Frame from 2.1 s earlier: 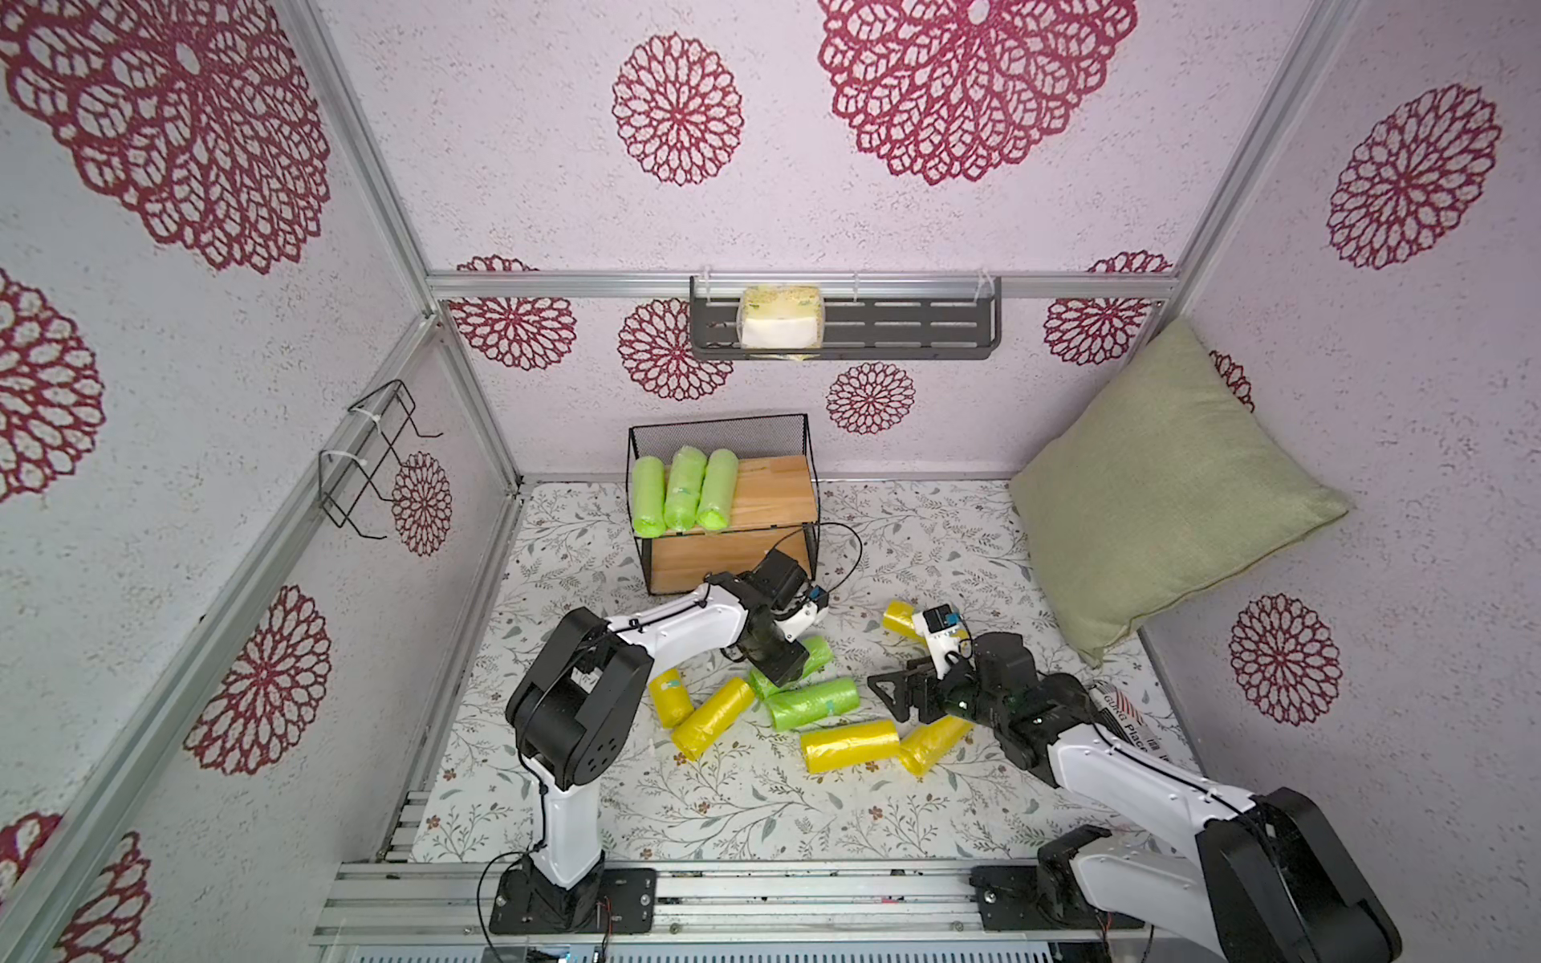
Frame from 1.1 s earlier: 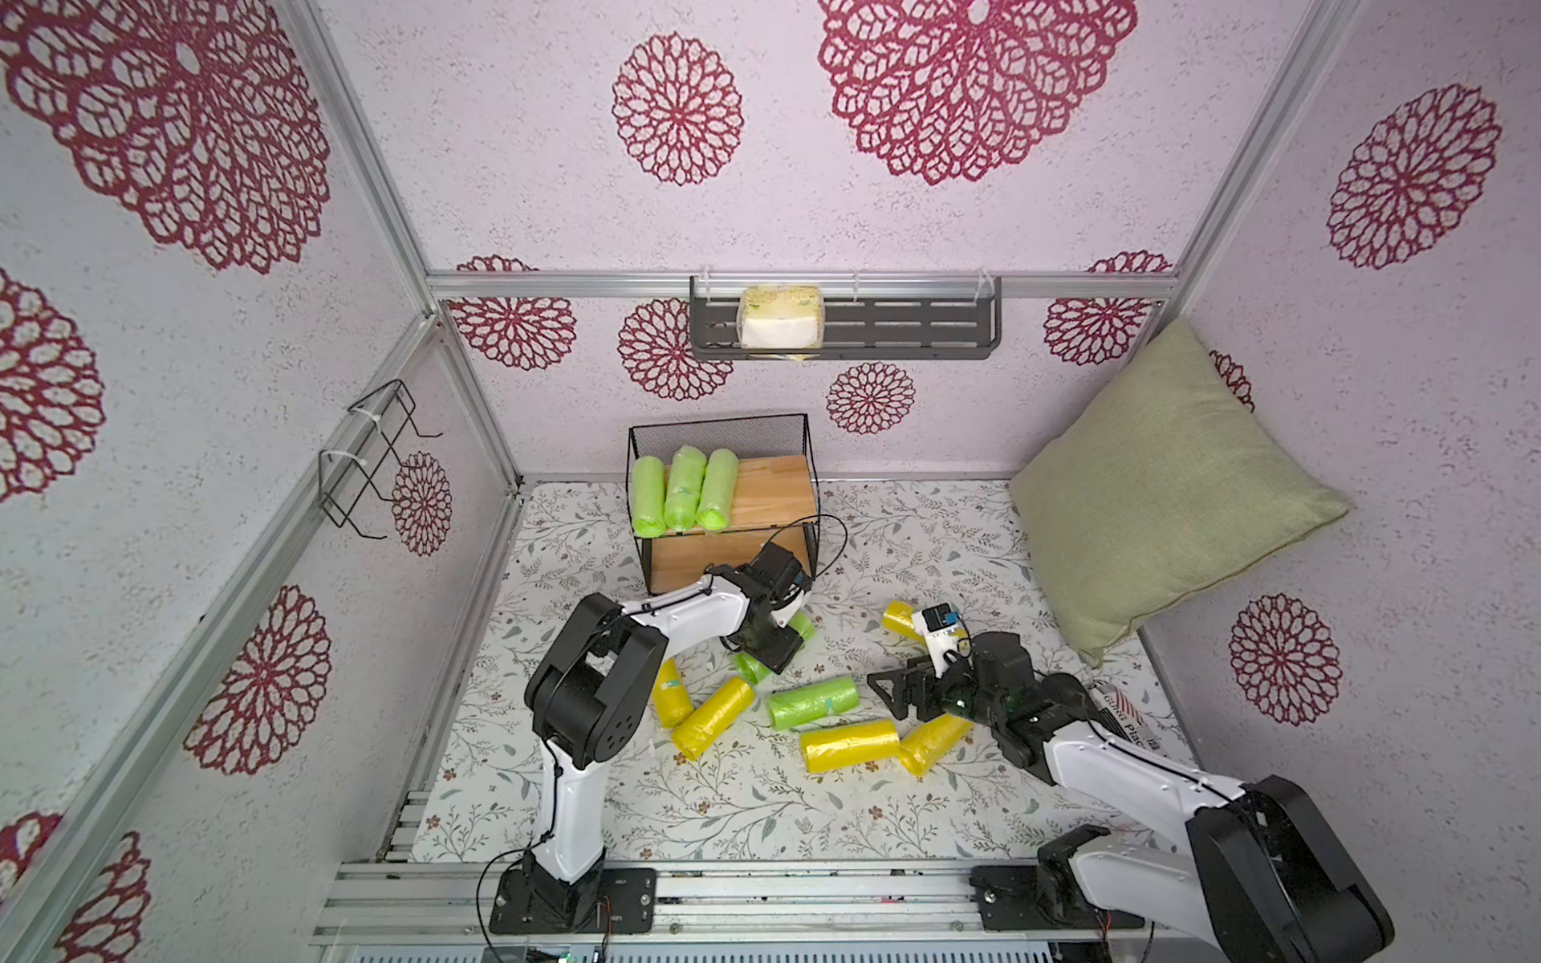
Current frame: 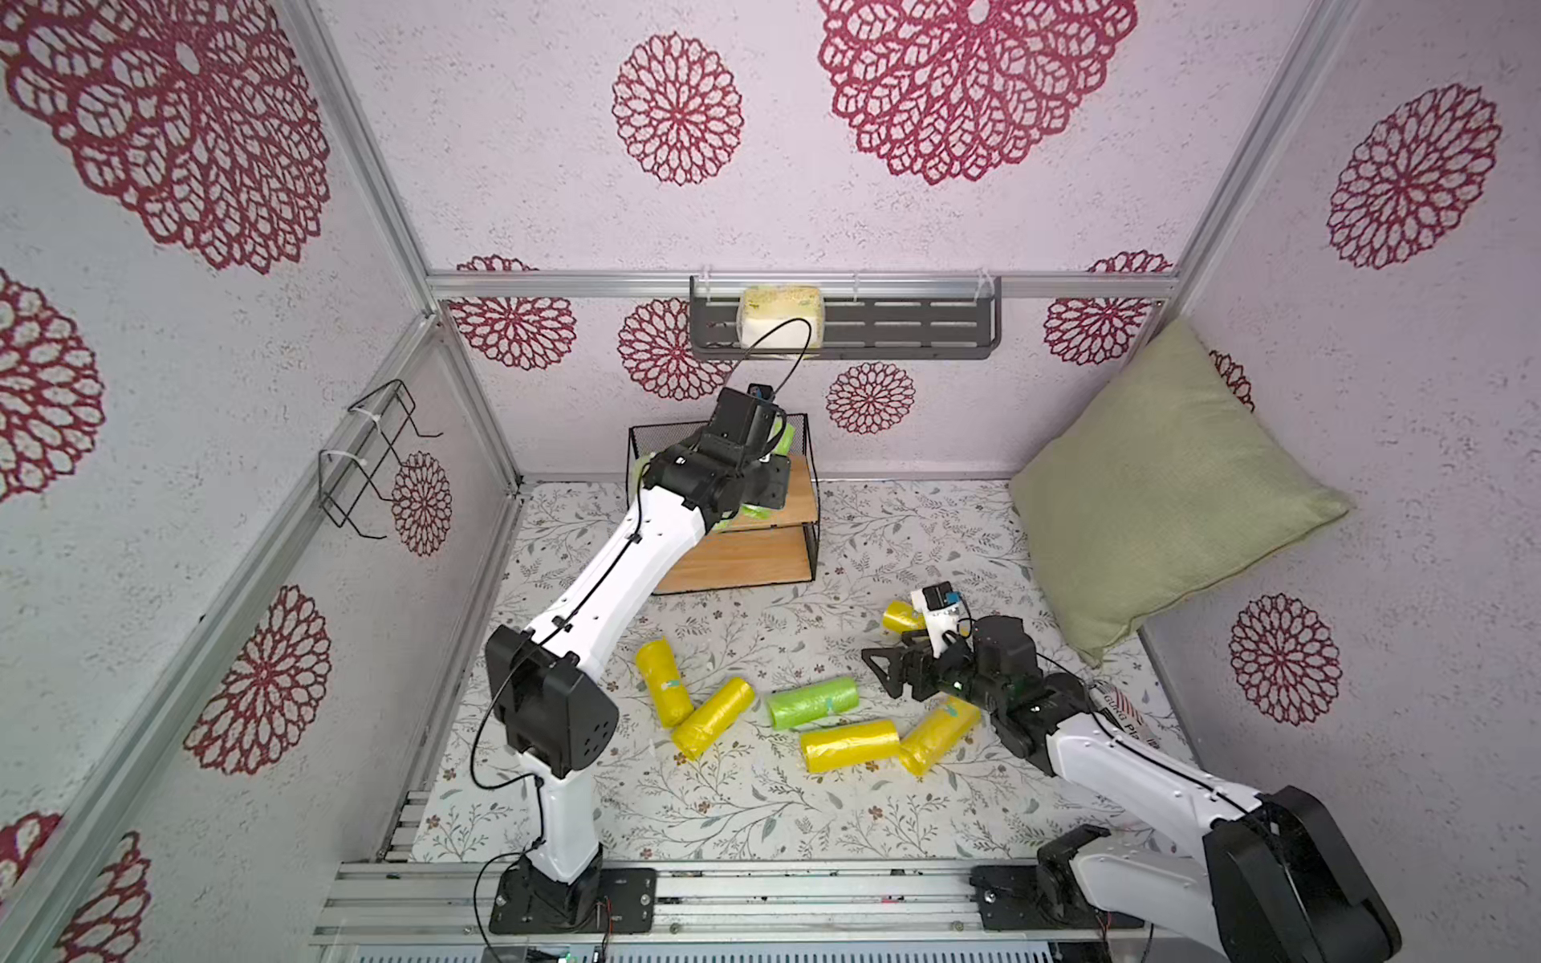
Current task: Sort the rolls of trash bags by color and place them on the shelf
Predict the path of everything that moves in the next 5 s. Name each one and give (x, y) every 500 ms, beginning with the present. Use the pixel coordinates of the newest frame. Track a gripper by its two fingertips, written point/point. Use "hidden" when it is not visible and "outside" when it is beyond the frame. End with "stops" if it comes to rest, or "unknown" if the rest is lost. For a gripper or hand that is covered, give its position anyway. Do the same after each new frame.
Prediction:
green trash bag roll: (814, 701) (814, 701) (814, 701) (814, 701) (814, 701) (814, 701) (814, 701) (810, 696) (799, 663) (783, 582) (784, 534)
robot's left gripper: (755, 473)/(782, 477) (746, 488)/(774, 493) (733, 481)/(764, 485) (735, 466)/(769, 471) (755, 500)/(796, 511) (783, 653)/(814, 682) (791, 680)/(817, 714) (792, 688)/(816, 721) (782, 678)/(800, 695) (762, 578)/(785, 591) (761, 479)/(786, 481)
robot's right gripper: (863, 654)/(901, 637) (858, 650)/(896, 632) (857, 651)/(895, 633) (857, 650)/(895, 633) (858, 660)/(897, 644) (866, 679)/(905, 664) (870, 689)/(908, 674) (871, 693)/(908, 678) (867, 693)/(904, 678) (868, 662)/(907, 645) (865, 658)/(904, 641)

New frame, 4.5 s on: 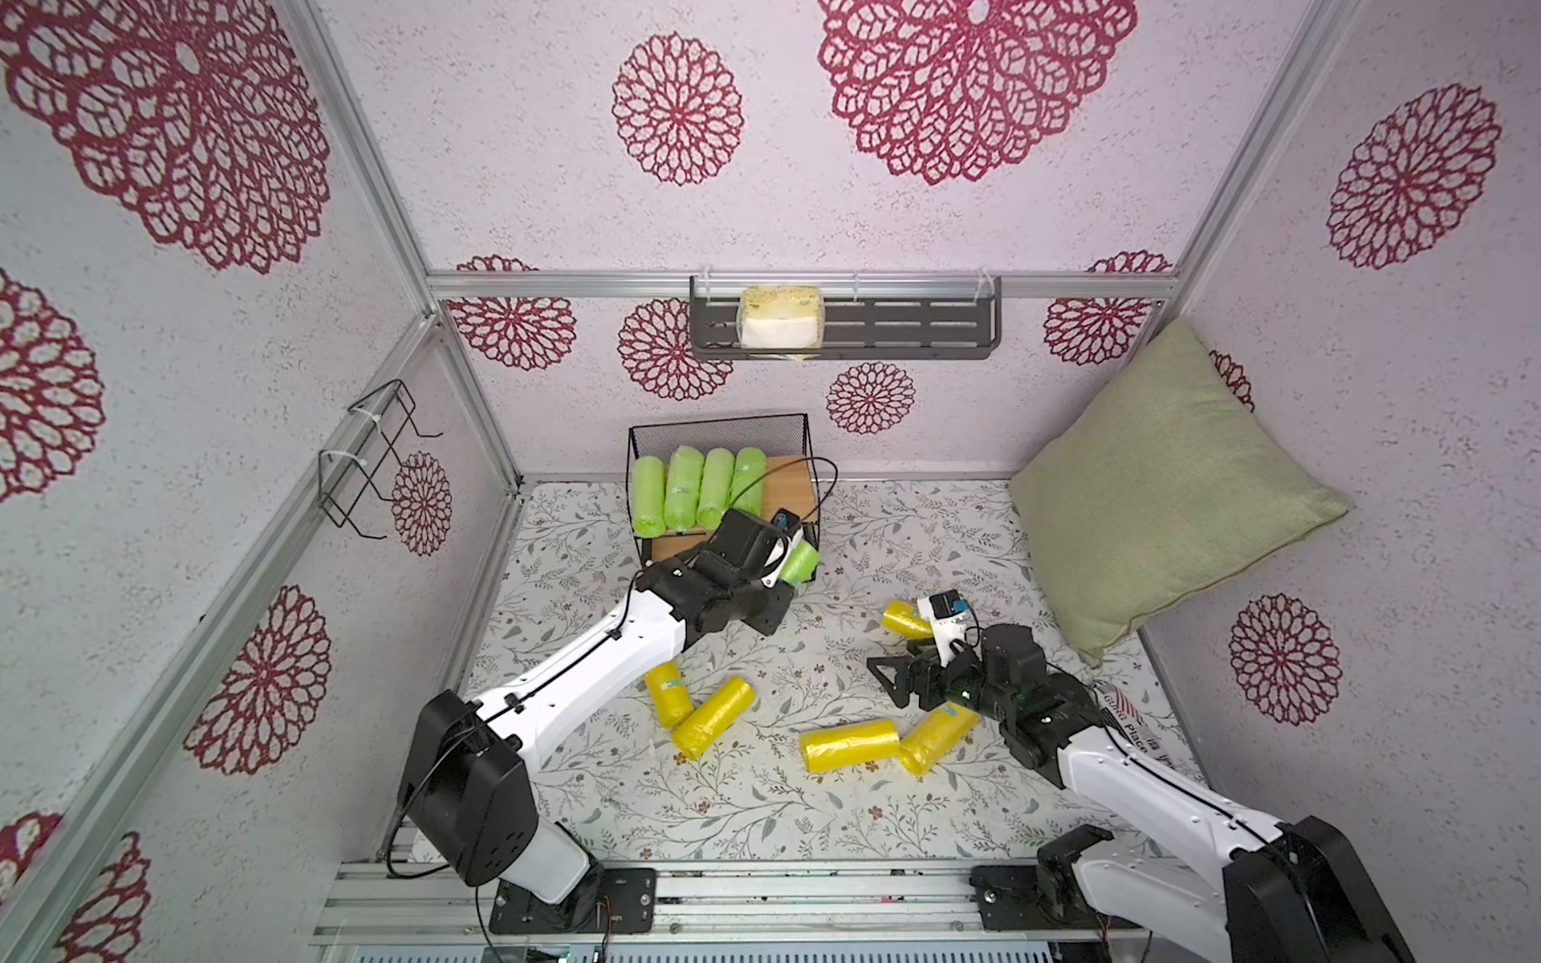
green trash bag roll: (783, 585) (784, 537) (785, 489) stops
robot's left gripper: (764, 587)/(786, 599) (759, 481)/(784, 484) (770, 477)/(793, 476) (772, 477)/(798, 476) (769, 478)/(798, 477) (765, 474)/(801, 474) (760, 456)/(803, 458) (772, 540)/(813, 547) (762, 586)/(801, 590) stops
robot's right gripper: (869, 663)/(907, 646) (866, 659)/(904, 642) (865, 656)/(903, 639) (865, 656)/(903, 639) (865, 656)/(903, 639) (865, 656)/(904, 639) (869, 653)/(911, 637) (887, 614)/(936, 599) (909, 623)/(959, 600) (915, 644)/(956, 616) (909, 649)/(936, 624)

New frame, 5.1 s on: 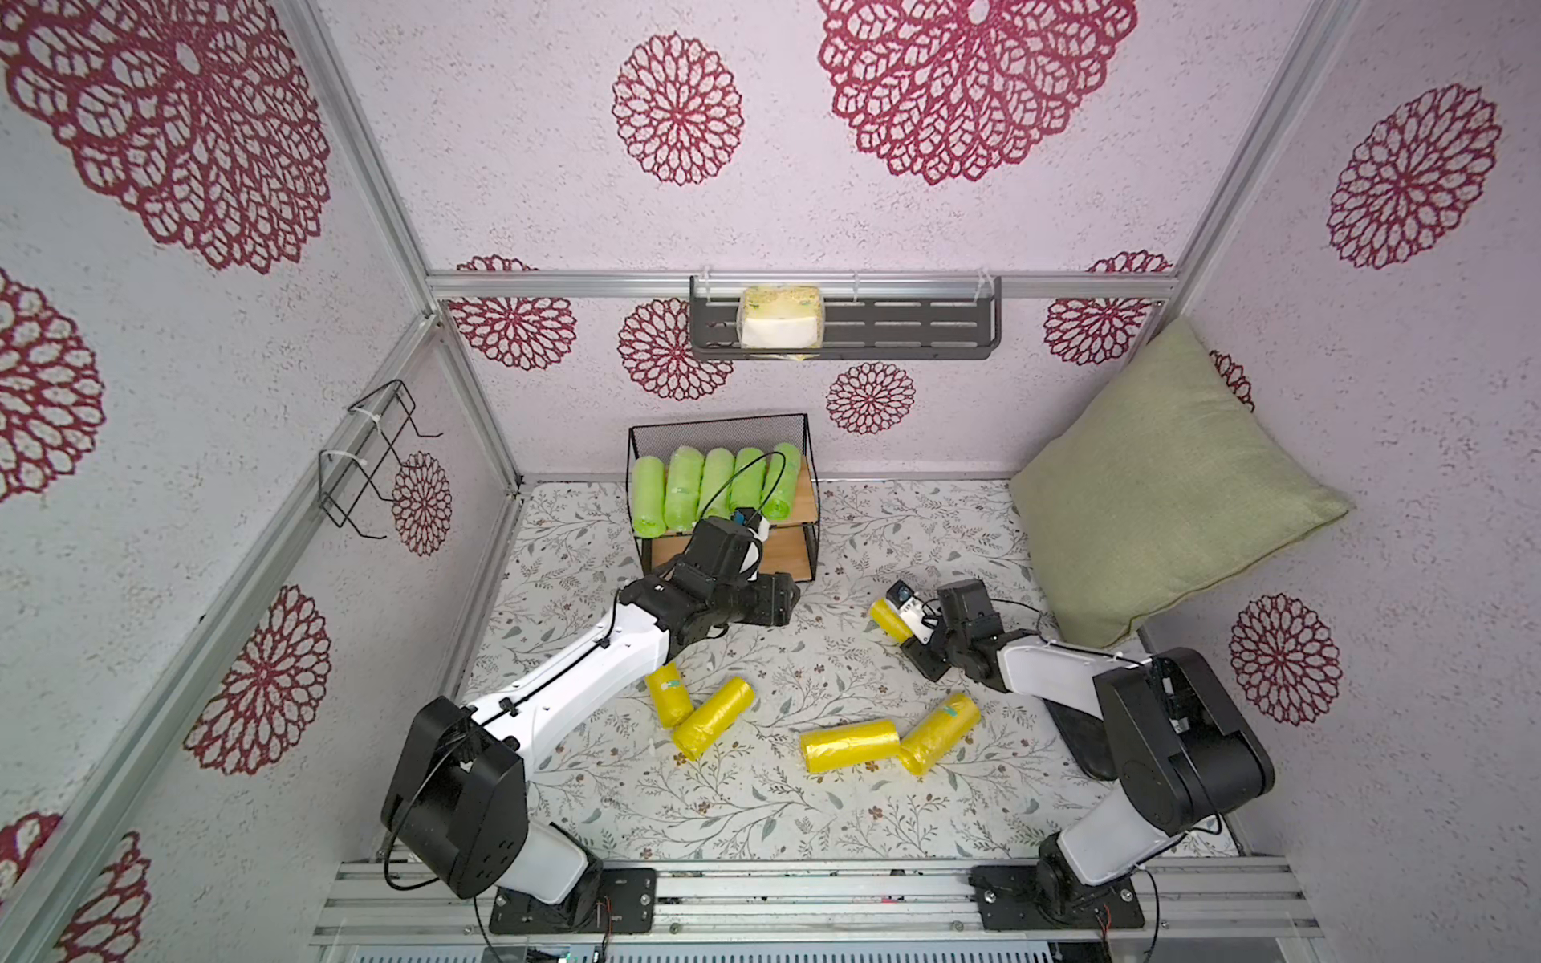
yellow trash bag roll: (905, 633) (865, 647) (846, 647) (837, 643) (804, 632) hidden hidden (715, 581) (696, 568) stops
robot's left gripper: (760, 592)/(799, 595) (735, 605)/(773, 603) (784, 609)/(816, 604) (806, 624)/(834, 619) (803, 621)/(817, 618) (701, 589)/(721, 589) (717, 576)/(732, 590) (722, 572)/(726, 589) (704, 559)/(708, 583) (702, 563)/(712, 597) (701, 570)/(716, 607)
robot's right gripper: (902, 650)/(923, 629) (864, 670)/(876, 651) (839, 661)/(849, 639) (838, 660)/(847, 638) (838, 660)/(863, 619) (841, 653)/(875, 608) stops

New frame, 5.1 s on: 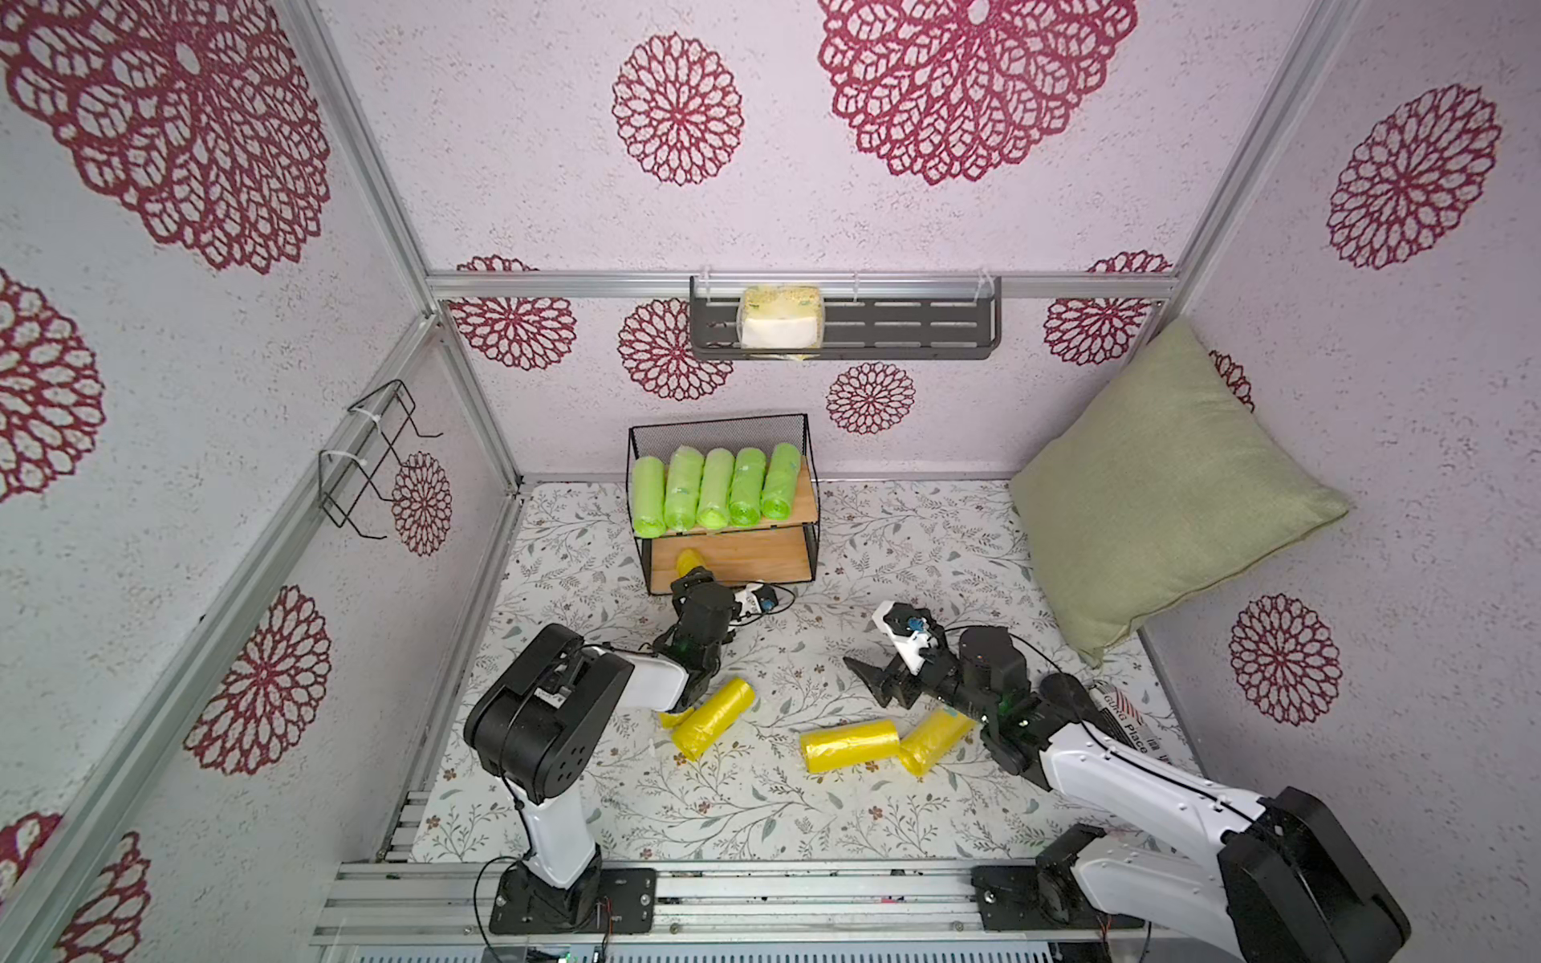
yellow trash bag roll: (696, 580) (684, 566) (691, 575) (678, 561) (677, 560) (677, 561) (677, 561) (676, 561) (674, 561) (668, 559) (663, 552)
robot's left gripper: (698, 570)/(713, 606) (688, 556)/(703, 594) (700, 560)/(720, 604) (688, 554)/(705, 597) (689, 566)/(706, 612) (709, 567)/(730, 615) (705, 570)/(750, 599) (688, 621)/(737, 612) (683, 616)/(727, 605) (681, 610)/(710, 602) (665, 591)/(694, 586)

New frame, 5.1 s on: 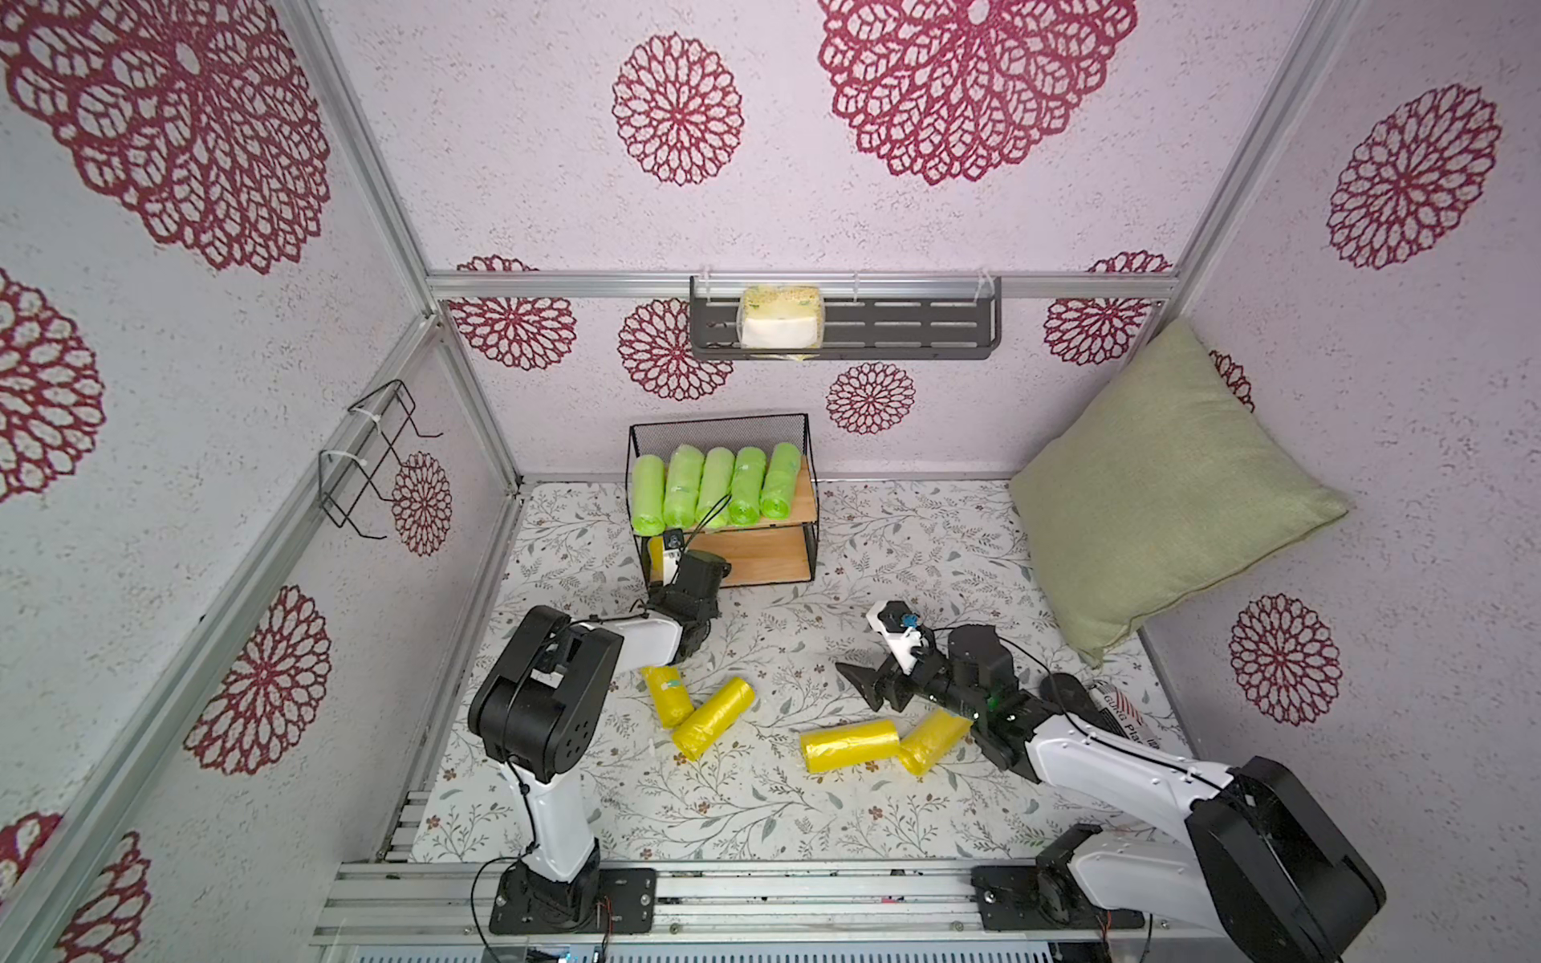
robot's left gripper: (663, 588)/(693, 583) (657, 580)/(692, 574) (661, 581)/(688, 577) (664, 584)/(686, 586) (658, 562)/(688, 564) (671, 592)/(693, 590) (659, 597)/(672, 595) (648, 590)/(676, 584) (685, 591)/(724, 586) stops
robot's right gripper: (838, 666)/(870, 625) (837, 666)/(870, 625) (837, 666)/(870, 626) (837, 666)/(870, 626) (837, 666)/(870, 626) (838, 671)/(871, 631) (838, 671)/(871, 632) (843, 681)/(875, 654) (848, 751)/(882, 735) (837, 751)/(873, 744) (826, 701)/(859, 706)

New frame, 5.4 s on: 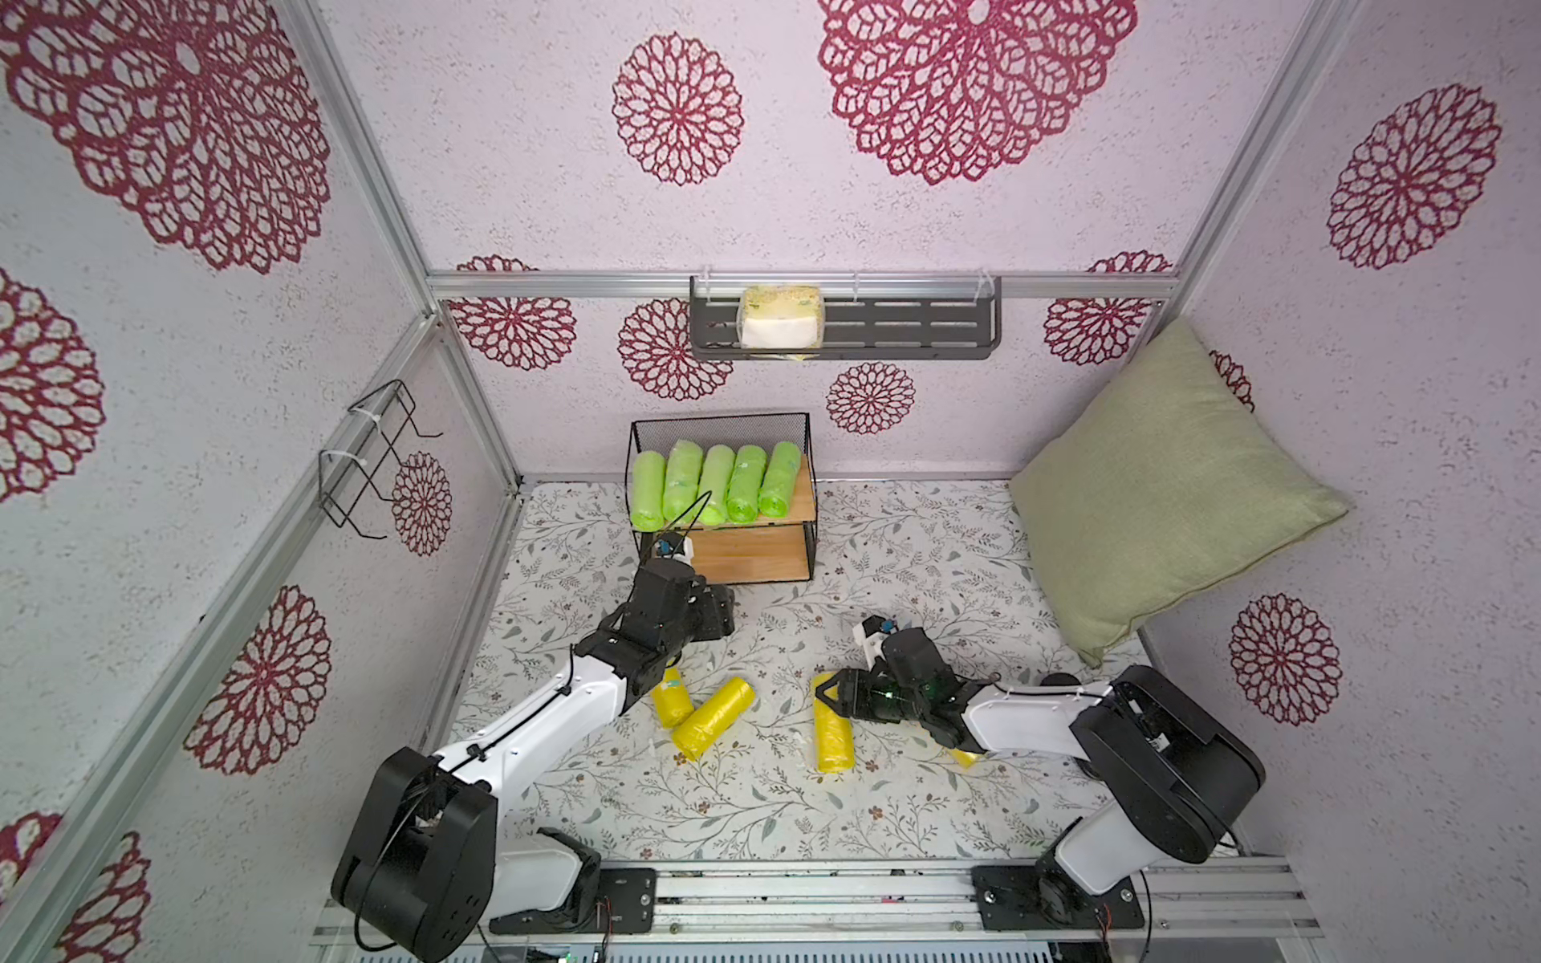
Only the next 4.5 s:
yellow trash bag roll: (833, 722) (839, 650) (843, 598) (845, 587) (841, 581) (806, 586) (730, 579) (702, 562) (696, 550) (696, 542)
robot's left gripper: (693, 600)/(733, 596) (728, 601)/(768, 593) (784, 598)/(807, 588) (814, 595)/(834, 585) (829, 599)/(841, 591) (791, 606)/(800, 602) (707, 598)/(725, 597) (696, 575)/(714, 578) (689, 564)/(712, 567) (684, 558)/(717, 563)
robot's right gripper: (818, 692)/(839, 696) (839, 613)/(851, 620) (859, 567)/(863, 578) (861, 557)/(862, 567) (859, 553)/(859, 563) (867, 552)/(875, 571) (895, 564)/(918, 578) (894, 572)/(919, 585) stops

